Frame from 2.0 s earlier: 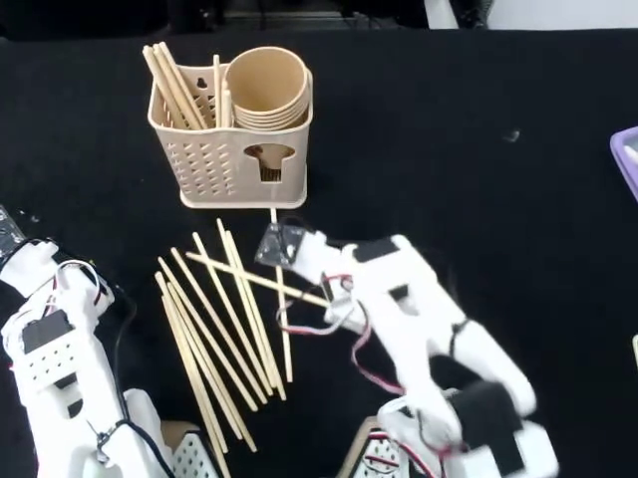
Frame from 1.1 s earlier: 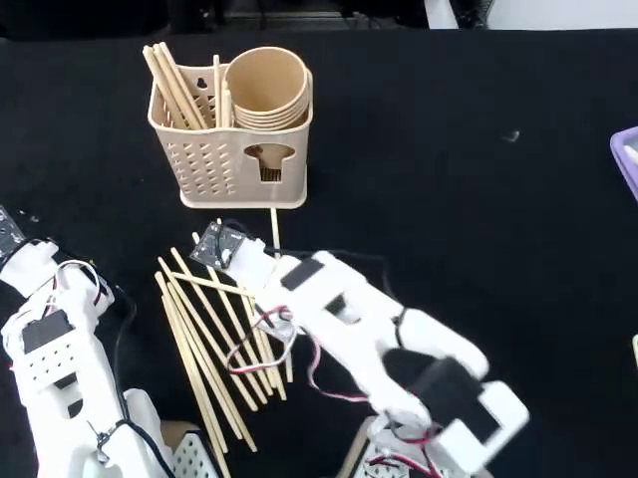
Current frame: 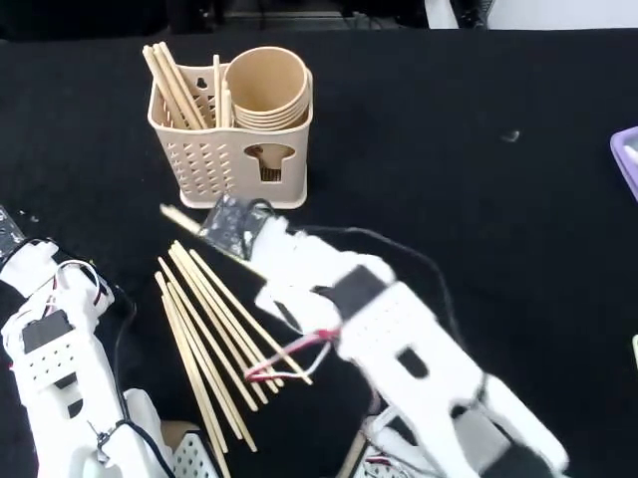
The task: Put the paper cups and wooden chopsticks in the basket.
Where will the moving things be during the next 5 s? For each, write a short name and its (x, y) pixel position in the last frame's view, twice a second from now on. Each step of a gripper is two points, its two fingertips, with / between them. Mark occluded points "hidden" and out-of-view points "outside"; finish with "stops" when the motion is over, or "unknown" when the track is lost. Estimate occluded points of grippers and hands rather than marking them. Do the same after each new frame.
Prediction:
wooden chopstick: (242, 262) (175, 92) (161, 67) (161, 72) (189, 108) stops
wooden chopstick: (246, 262) (177, 94) (162, 70) (162, 75) (180, 108) stops
wooden chopstick: (250, 317) (250, 317) (250, 317) (250, 317) (250, 317) (250, 317) (250, 317) (251, 323) (251, 330) stops
wooden chopstick: (228, 313) (228, 313) (228, 313) (228, 313) (228, 313) (228, 313) (228, 313) (234, 318) (240, 323) (243, 326) (245, 328)
wooden chopstick: (225, 318) (225, 318) (225, 318) (225, 318) (225, 318) (225, 318) (225, 318) (231, 322) (237, 327) (240, 330) (242, 332)
right gripper: (248, 272)/(255, 263) (174, 112)/(188, 103) (146, 55)/(158, 46) (157, 76)/(170, 64) (150, 82)/(176, 66) (211, 246)/(237, 227) (230, 325)/(257, 303) (232, 327)/(256, 308) (233, 330)/(255, 314) (237, 332)/(254, 318) (242, 335)/(254, 321)

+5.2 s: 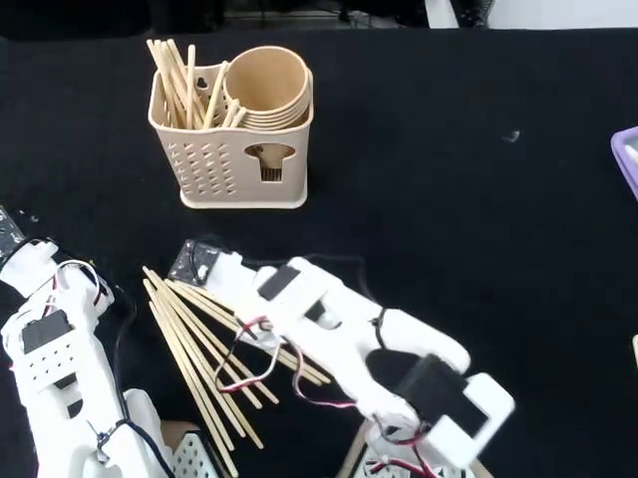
wooden chopstick: (189, 108) (189, 108) (189, 108) (189, 108) (189, 108) (189, 108) (189, 108) (191, 108) (195, 111) (199, 114) (204, 116)
wooden chopstick: (252, 332) (250, 329) (248, 325) (246, 313) (246, 286) (230, 226) (176, 85) (167, 50) (169, 63) (173, 80) (177, 97)
wooden chopstick: (246, 329) (245, 327) (243, 325) (244, 314) (247, 290) (233, 234) (178, 95) (165, 56) (164, 71) (168, 90) (173, 110)
right gripper: (244, 336)/(254, 323) (240, 331)/(249, 319) (235, 326)/(243, 315) (234, 314)/(242, 303) (239, 291)/(247, 278) (227, 236)/(237, 224) (167, 86)/(183, 75) (151, 38)/(167, 27) (166, 104)/(182, 91) (189, 208)/(206, 191) (212, 311)/(230, 290)

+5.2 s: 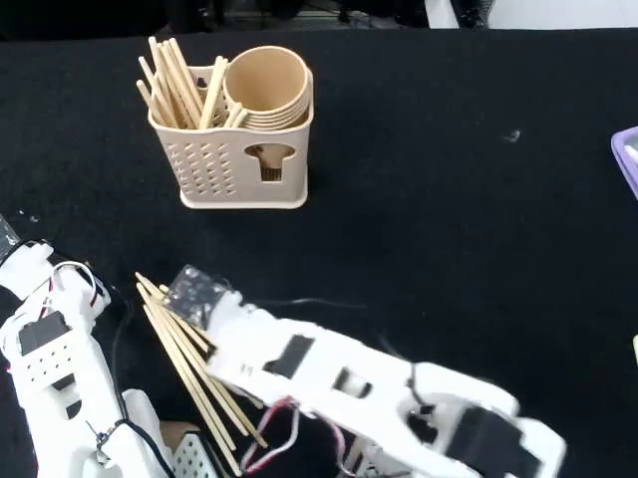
wooden chopstick: (240, 335) (247, 328) (253, 321) (253, 310) (239, 309) (236, 310) (237, 313) (238, 320) (227, 334) (225, 337) (231, 327)
wooden chopstick: (209, 336) (222, 327) (235, 318) (235, 318) (235, 318) (235, 318) (236, 317) (237, 320) (246, 318) stops
right gripper: (221, 353)/(239, 330) (229, 335)/(241, 318) (236, 317)/(243, 306) (239, 306)/(246, 296) (221, 306)/(229, 294) (211, 309)/(225, 288) (204, 303)/(212, 291) (219, 315)/(227, 303) (215, 265)/(231, 250) (214, 303)/(235, 277) (219, 327)/(236, 303)

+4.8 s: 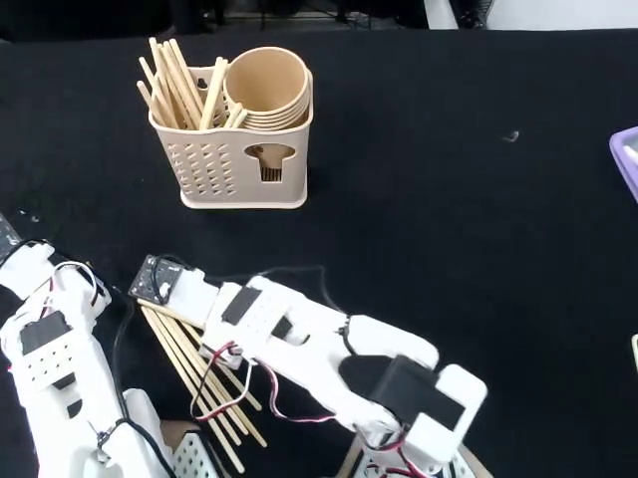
wooden chopstick: (225, 337) (239, 313) (213, 244) (167, 131) (151, 66) (164, 88) (176, 110) stops
wooden chopstick: (248, 318) (247, 315) (225, 249) (178, 137) (157, 69) (170, 88) (182, 108) stops
wooden chopstick: (201, 341) (201, 341) (201, 341) (201, 341) (201, 341) (201, 341) (201, 341) (201, 341) (201, 341) (208, 337) (228, 325)
wooden chopstick: (209, 370) (209, 370) (209, 370) (209, 370) (209, 370) (209, 370) (209, 370) (209, 370) (209, 370) (218, 362) (244, 333)
wooden chopstick: (192, 358) (192, 358) (192, 358) (192, 358) (192, 358) (192, 358) (192, 358) (192, 358) (192, 358) (198, 355) (207, 345)
right gripper: (213, 339)/(237, 305) (227, 311)/(235, 300) (206, 250)/(217, 238) (154, 125)/(169, 113) (121, 26)/(140, 12) (147, 40)/(169, 23) (173, 54)/(198, 33) (193, 222)/(215, 199) (197, 378)/(215, 351) (207, 366)/(223, 346) (227, 334)/(237, 320)

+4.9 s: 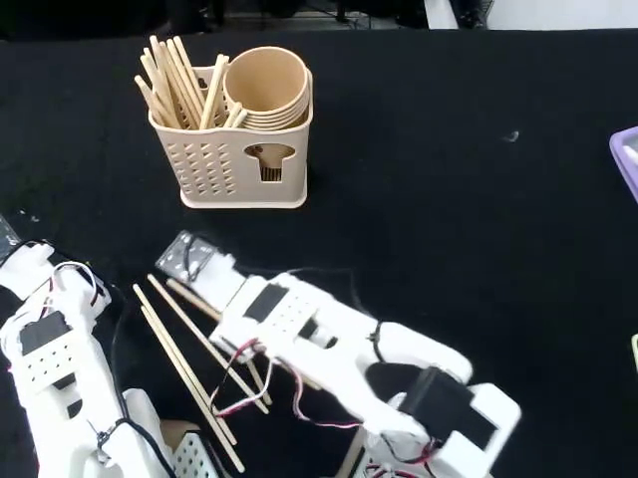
wooden chopstick: (228, 325) (227, 328) (227, 323) (228, 318) (224, 281) (180, 136) (172, 96) (163, 55) (193, 103) (199, 113) (199, 113)
wooden chopstick: (243, 335) (246, 327) (245, 323) (244, 321) (233, 289) (191, 150) (181, 108) (170, 66) (176, 111) (177, 119) (177, 119)
left gripper: (86, 312)/(96, 306) (86, 312)/(96, 306) (86, 312)/(96, 306) (86, 312)/(96, 306) (86, 312)/(96, 306) (86, 312)/(96, 306) (86, 312)/(96, 306) (86, 312)/(96, 306) (86, 312)/(96, 306) (87, 293)/(112, 270) (104, 306)/(144, 273)
right gripper: (227, 335)/(237, 322) (225, 330)/(238, 315) (221, 320)/(232, 307) (220, 313)/(229, 303) (219, 286)/(228, 275) (183, 154)/(199, 138) (164, 101)/(180, 88) (146, 48)/(161, 37) (185, 68)/(208, 49) (280, 207)/(300, 192) (329, 239)/(349, 229)

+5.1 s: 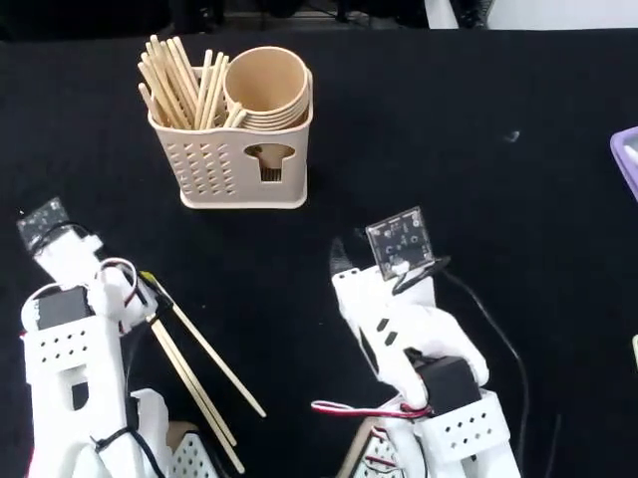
wooden chopstick: (207, 345) (209, 351) (198, 355) (193, 358) (188, 361) (169, 322) (165, 307) (176, 315) stops
wooden chopstick: (184, 364) (190, 363) (194, 358) (191, 360) (188, 361) (173, 329) (171, 317) (180, 324) stops
wooden chopstick: (192, 388) (194, 386) (196, 381) (194, 381) (192, 380) (174, 337) (169, 318) (178, 329) (173, 333) (167, 333) (171, 329)
left gripper: (108, 311)/(151, 276) (153, 339)/(194, 308) (164, 325)/(191, 312) (164, 323)/(184, 313) (164, 321)/(177, 315) (135, 291)/(145, 283) (124, 280)/(134, 271) (136, 296)/(153, 283) (145, 306)/(166, 291) (153, 302)/(165, 296) (155, 300)/(166, 294)

